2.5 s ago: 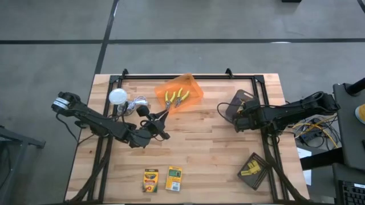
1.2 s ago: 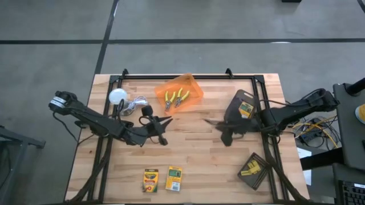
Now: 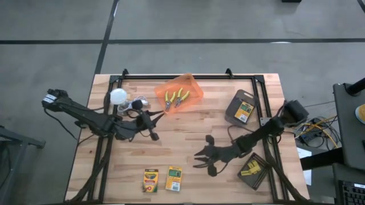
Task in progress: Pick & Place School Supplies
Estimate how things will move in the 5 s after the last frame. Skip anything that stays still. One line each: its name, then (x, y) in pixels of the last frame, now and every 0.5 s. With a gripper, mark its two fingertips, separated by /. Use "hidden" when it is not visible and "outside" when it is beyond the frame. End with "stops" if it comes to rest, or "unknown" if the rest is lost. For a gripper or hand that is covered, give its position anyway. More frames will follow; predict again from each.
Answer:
robot's right gripper: (195, 158)/(195, 156) (186, 163)/(186, 160) (185, 162)/(185, 160) (183, 166)/(183, 163) (178, 171)/(178, 166) (180, 171)/(181, 165) (180, 171)/(181, 166) (179, 171)/(181, 167) stops

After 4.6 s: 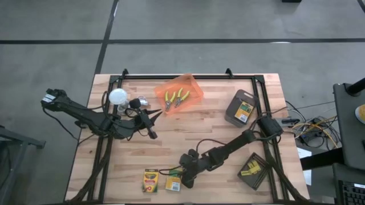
yellow crayon box with barcode: (174, 179) (174, 179) (174, 179) (174, 179) (176, 177) (180, 169) (189, 154) (202, 139) (213, 125) (228, 116) (242, 110)
robot's right gripper: (178, 174)/(180, 168) (178, 173)/(180, 168) (179, 171)/(179, 170) (179, 170)/(179, 170) (180, 169)/(180, 169) (182, 163)/(182, 163) (192, 150)/(192, 150) (203, 138)/(203, 138) (215, 124)/(215, 124) (232, 116)/(232, 116) (245, 111)/(245, 111)

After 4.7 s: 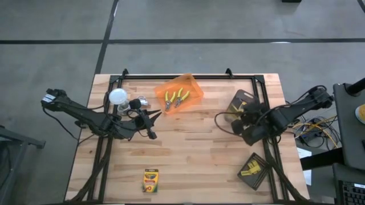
robot's right gripper: (238, 113)/(238, 113) (248, 110)/(248, 110) (248, 111)/(248, 111) (246, 115)/(246, 115) (246, 115)/(246, 115) (245, 115)/(245, 115) (244, 115)/(246, 114) (242, 109)/(244, 108) (226, 114)/(228, 112) (210, 127)/(212, 123) (204, 133)/(205, 128)

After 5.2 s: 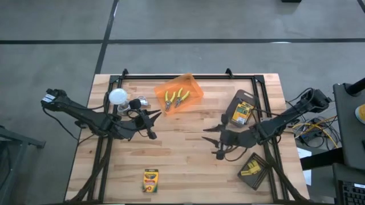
robot's left gripper: (160, 109)/(161, 111) (160, 109)/(161, 111) (160, 109)/(161, 111) (160, 109)/(161, 111) (160, 109)/(161, 111) (160, 109)/(161, 111) (160, 109)/(161, 111) (160, 109)/(161, 111) (160, 129)/(161, 130) (149, 136)/(150, 138) (145, 153)/(146, 155)
robot's right gripper: (202, 136)/(203, 130) (207, 127)/(206, 121) (218, 120)/(217, 115) (214, 123)/(214, 117) (211, 125)/(211, 120) stops

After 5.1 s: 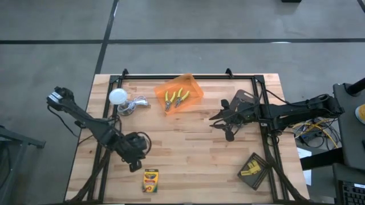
robot's left gripper: (145, 155)/(145, 157) (147, 157)/(148, 159) (153, 152)/(153, 154) (151, 155)/(152, 157) (153, 159)/(154, 162) (149, 166)/(149, 172) (149, 164)/(149, 171) (149, 165)/(149, 171) (150, 169)/(149, 172) stops

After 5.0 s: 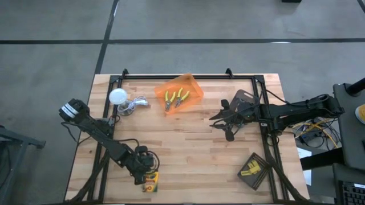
yellow Crayola crayon box: (151, 181) (155, 178) (160, 173) (166, 168) (173, 159) (180, 150) (185, 136) (190, 123) stops
robot's left gripper: (150, 170)/(150, 170) (153, 168)/(153, 168) (158, 167)/(158, 167) (161, 162)/(161, 162) (165, 158)/(165, 158) (172, 150)/(173, 150) (180, 134)/(180, 134) (182, 121)/(182, 121) (183, 117)/(183, 117) stops

